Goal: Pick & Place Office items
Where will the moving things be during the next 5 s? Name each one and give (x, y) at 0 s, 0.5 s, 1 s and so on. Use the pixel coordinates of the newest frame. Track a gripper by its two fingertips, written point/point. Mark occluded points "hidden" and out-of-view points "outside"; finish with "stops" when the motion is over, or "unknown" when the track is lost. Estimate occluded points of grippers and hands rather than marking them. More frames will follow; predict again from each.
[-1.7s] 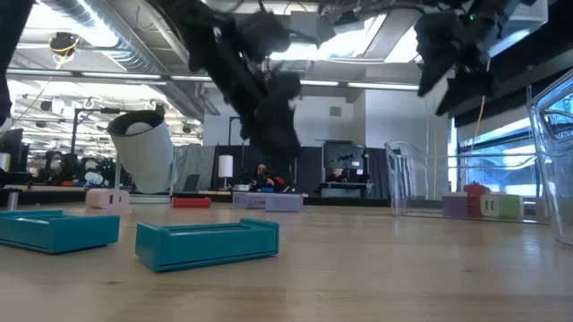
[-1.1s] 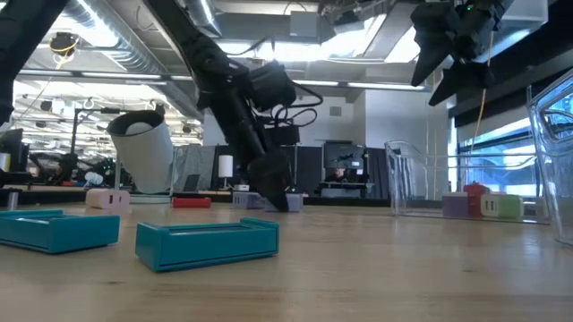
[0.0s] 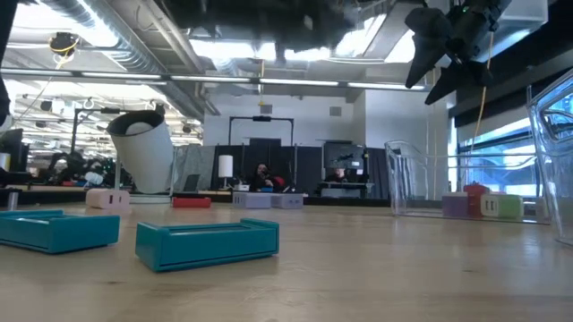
lavender USB charger: hidden hidden (340, 22) (329, 56) (316, 81) (317, 76) (321, 70) (327, 70) (344, 67) (360, 60) (373, 47)
robot's left gripper: (342, 42)/(354, 28) outside (336, 25)/(350, 17) (321, 73)/(336, 69) (313, 95)/(326, 95) (311, 89)/(325, 90) (318, 80)/(334, 77) (318, 80)/(333, 78) (320, 75)/(343, 65) stops
robot's right gripper: (407, 89)/(426, 105) (404, 89)/(423, 103) (391, 75)/(410, 95) (358, 59)/(375, 87) (322, 69)/(339, 99) (332, 61)/(347, 91) (315, 59)/(329, 89) (319, 67)/(325, 81) (323, 69)/(329, 82) (356, 35)/(361, 48) outside

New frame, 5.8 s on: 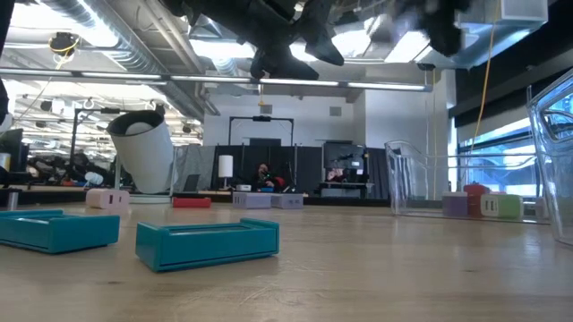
lavender USB charger: (394, 25) (437, 84) (481, 142) (499, 174) (512, 200) stops
pink USB charger: (107, 199) (107, 199) (107, 199) (107, 199) (107, 199) (107, 199) (107, 199) (110, 199) (140, 173) (205, 110) (269, 47)
red USB charger: (476, 200) (476, 200) (476, 200) (468, 200) (447, 200) stops
green and white USB charger: (501, 206) (501, 206) (501, 206) (507, 206) (518, 207) stops
robot's left gripper: (319, 78)/(343, 64) (319, 78)/(343, 64) (319, 77)/(343, 63) (319, 79)/(343, 63) (272, 149)/(299, 134) (136, 162)/(164, 168) (114, 160)/(102, 171) (116, 191)/(84, 202) (111, 203)/(87, 212) (149, 196)/(145, 202) (318, 93)/(328, 84)
robot's right gripper: (392, 20)/(394, 35) (463, 117)/(472, 120) (494, 165)/(505, 166) (488, 165)/(505, 168) (487, 163)/(511, 169) (489, 163)/(512, 169) (487, 162)/(510, 169) (478, 159)/(501, 168) (474, 156)/(498, 167) (466, 152)/(489, 165) (416, 90)/(434, 110)

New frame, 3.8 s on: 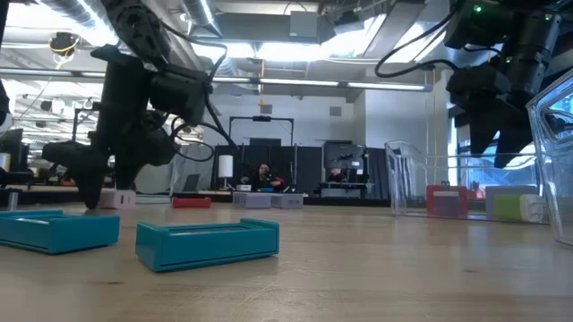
pink USB charger: (115, 199) (179, 135) (244, 72) (308, 9) (307, 8) (304, 23) (312, 42) (320, 46) (325, 43) (333, 41) (346, 47)
robot's left gripper: (115, 201)/(85, 212) (105, 203)/(91, 211) (259, 150)/(266, 148) (339, 34)/(352, 20) (342, 26)/(355, 10) (307, 44)/(324, 38) (317, 54)/(333, 50) (326, 52)/(342, 48) (325, 51)/(341, 49) (325, 47)/(339, 49) (328, 45)/(346, 44)
robot's right gripper: (475, 157)/(498, 167) (473, 156)/(496, 167) (439, 124)/(461, 142) (388, 38)/(400, 61) outside/(371, 2) outside/(346, 20) (324, 11)/(333, 36) (313, 25)/(325, 54) (315, 34)/(324, 53) (318, 39)/(323, 52) (319, 42)/(324, 55)

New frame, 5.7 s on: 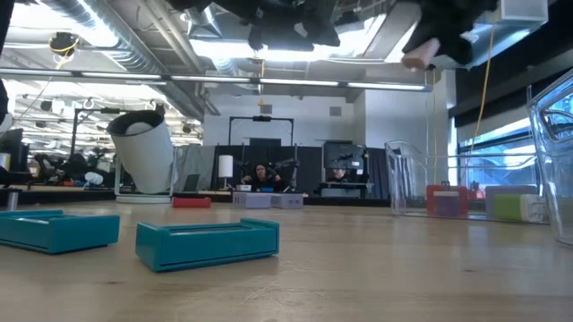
pink USB charger: (421, 55) (475, 104) (492, 162) (494, 181) (494, 201) stops
dark blue plastic case: hidden hidden hidden hidden hidden hidden hidden hidden hidden (105, 132) (292, 43)
robot's left gripper: (315, 50)/(340, 44) (314, 54)/(341, 42) (312, 57)/(339, 40) (325, 60)/(350, 32) (322, 99)/(352, 54) (73, 132)/(136, 85) outside outside outside (111, 145)/(144, 130) (280, 62)/(300, 55)
robot's right gripper: (402, 55)/(406, 64) (456, 107)/(462, 113) (472, 165)/(479, 169) (474, 176)/(483, 180) (466, 170)/(479, 179) (454, 163)/(472, 176) (452, 160)/(472, 176) (452, 160)/(471, 176) (452, 160)/(470, 175) (440, 152)/(458, 169) (404, 112)/(417, 137)

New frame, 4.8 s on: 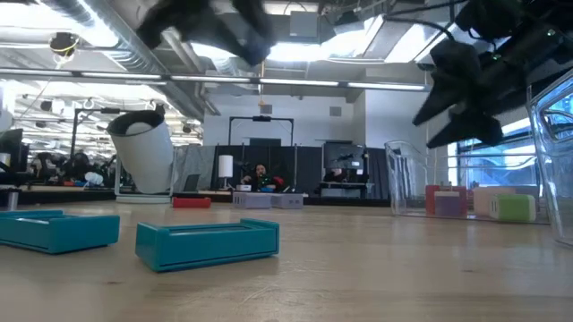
dark blue plastic case: (258, 46) (342, 38) (367, 12) (377, 11) (380, 8) (381, 6) (383, 4) (383, 3) hidden hidden hidden
robot's left gripper: (250, 57)/(272, 45) (332, 58)/(349, 50) (372, 10)/outside (377, 22)/(390, 5) (379, 20)/(392, 2) (382, 15)/outside (383, 13)/outside (390, 3)/outside outside outside outside
robot's right gripper: (414, 126)/(428, 148) (401, 96)/(410, 125) (402, 96)/(411, 125) (400, 74)/(402, 104) outside/(387, 4) outside/(387, 2) outside/(392, 11) outside/(376, 3) outside outside outside

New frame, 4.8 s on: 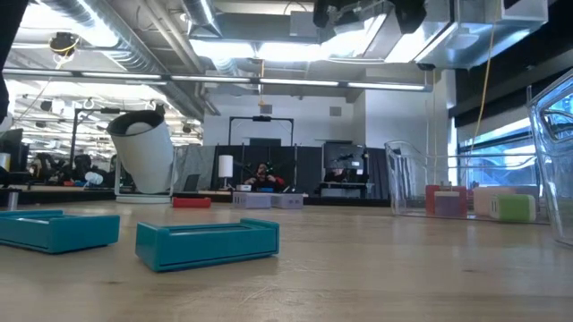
robot's left gripper: outside outside outside outside outside (386, 0)/outside (384, 13)/outside (370, 53)/(395, 17) (360, 65)/(389, 27) (358, 57)/(389, 18) (357, 53)/(391, 12)
robot's right gripper: outside outside outside outside outside outside (424, 7)/(418, 29) outside/(548, 23) outside outside outside

